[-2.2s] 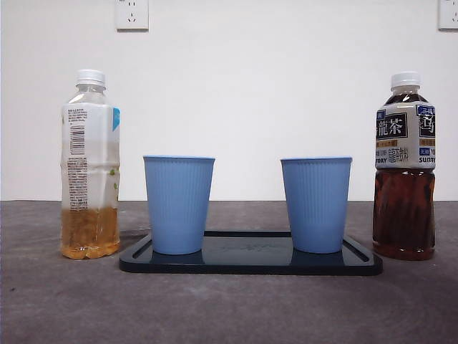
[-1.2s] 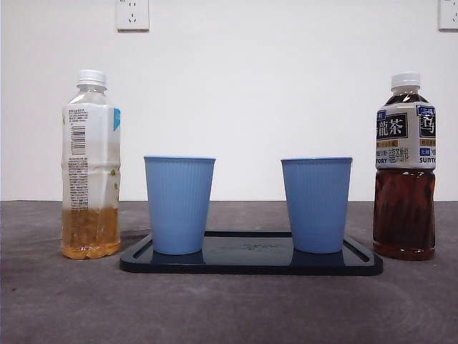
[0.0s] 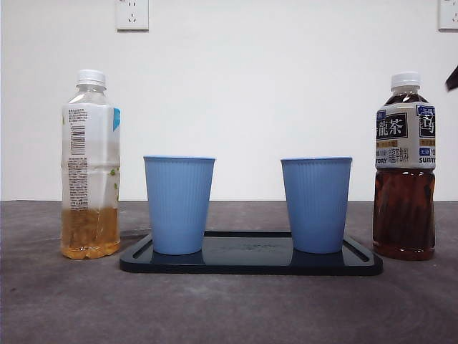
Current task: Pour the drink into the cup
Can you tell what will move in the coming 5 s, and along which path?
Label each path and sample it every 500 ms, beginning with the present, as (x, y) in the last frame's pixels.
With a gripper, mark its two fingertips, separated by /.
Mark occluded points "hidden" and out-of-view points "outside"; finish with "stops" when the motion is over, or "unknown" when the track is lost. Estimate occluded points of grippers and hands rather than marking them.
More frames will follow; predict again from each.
dark oolong tea bottle: (404, 171) (404, 171) (404, 171) (410, 172) (425, 139) (432, 90) (420, 96) (410, 115) (408, 98) (404, 77) (407, 90)
right gripper: (447, 87)/(457, 118) (400, 146)/(457, 164) (378, 163)/(430, 175) (379, 168)/(413, 176) (402, 142)/(419, 146) (428, 107)/(440, 108) (427, 118)/(437, 116) (420, 135)/(429, 130) (412, 119)/(423, 116) (401, 99)/(413, 99) (379, 97)/(397, 103)

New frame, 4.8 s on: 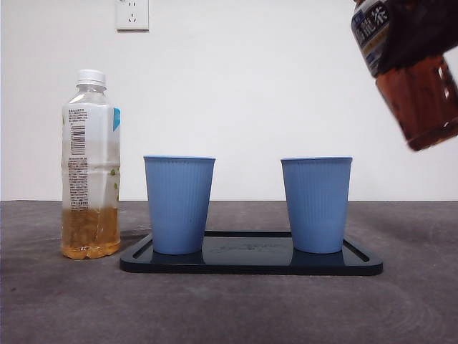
dark oolong tea bottle: (404, 60) (410, 140) (395, 171) (397, 172) (402, 172) stops
white-labelled bottle of amber tea: (90, 170) (90, 170) (90, 170) (90, 170) (90, 170) (90, 170) (90, 170) (85, 167) (70, 141) (58, 70) (63, 81)
left gripper: outside outside outside outside outside (73, 113)/(17, 143) (113, 165)/(57, 184) (111, 185)/(80, 191) (85, 162)/(62, 166) (50, 94)/(34, 100) (48, 105)/(35, 107)
right gripper: (378, 72)/(395, 80) (380, 140)/(399, 142) (368, 169)/(388, 171) (366, 168)/(399, 172) (378, 157)/(433, 166) (395, 132)/(455, 152) (398, 102)/(455, 138) (396, 86)/(450, 131) (385, 63)/(429, 123) (376, 32)/(409, 111) (365, 12)/(391, 105)

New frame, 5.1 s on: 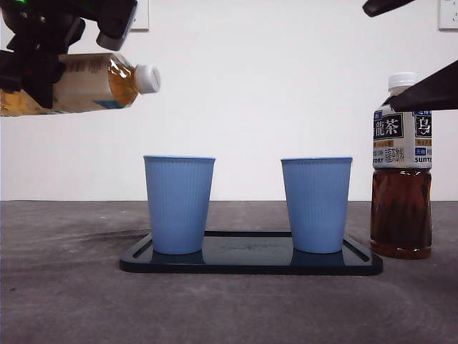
white-labelled bottle of amber tea: (64, 85) (69, 106) (71, 108) (72, 89) (74, 47) (88, 125) (99, 166) (95, 169) stops
left gripper: (49, 107)/(36, 109) (54, 126)/(42, 125) (55, 129)/(43, 127) (68, 109)/(53, 111) (94, 66)/(72, 76) (111, 146)/(86, 153) (121, 185)/(97, 189) (122, 200)/(78, 205) (93, 168)/(35, 174) (18, 102)/(6, 108) (5, 83)/(0, 91)
right gripper: (364, 9)/(389, 105) (361, 0)/(380, 99) (361, 0)/(380, 99) (360, 2)/(381, 100) (358, 6)/(382, 102) (357, 15)/(383, 105) (357, 26)/(387, 108) (357, 33)/(390, 110) (370, 82)/(413, 120) (384, 104)/(393, 109) (385, 113)/(389, 117)

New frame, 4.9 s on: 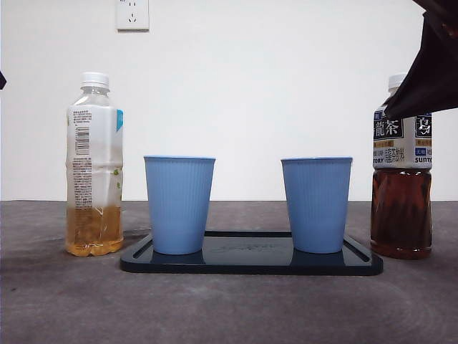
right gripper: (385, 113)/(389, 117) (385, 113)/(389, 117) (385, 113)/(389, 117) (385, 113)/(389, 117) (394, 102)/(399, 107) outside outside outside outside outside outside

